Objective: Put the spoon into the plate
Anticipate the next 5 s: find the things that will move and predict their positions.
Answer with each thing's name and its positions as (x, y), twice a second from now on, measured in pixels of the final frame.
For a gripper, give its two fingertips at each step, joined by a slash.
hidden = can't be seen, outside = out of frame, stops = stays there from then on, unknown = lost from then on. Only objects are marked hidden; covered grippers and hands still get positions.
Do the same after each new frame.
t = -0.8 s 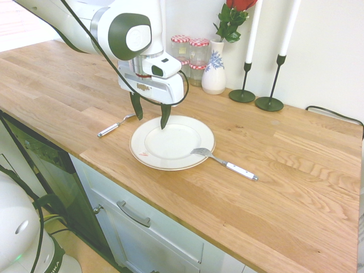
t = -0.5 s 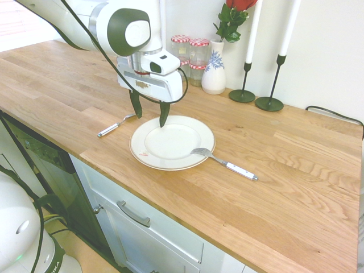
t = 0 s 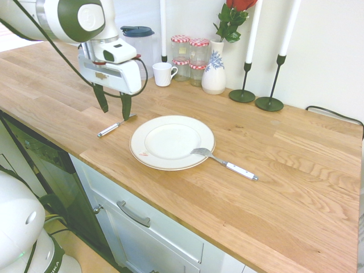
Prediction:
white-handled metal spoon: (117, 125) (117, 125) (117, 125) (117, 125) (116, 125) (115, 124) (114, 120) (119, 97) (145, 91) (172, 110) (178, 122)
gripper: (122, 119)/(103, 111) (109, 130)/(92, 122) (110, 137)/(94, 129) (111, 136)/(95, 128) (110, 132)/(99, 127) (107, 130)/(102, 128) (104, 128)/(104, 128) (106, 99)/(105, 99) (136, 96)/(135, 96) (163, 116)/(162, 116) (176, 133)/(175, 133)

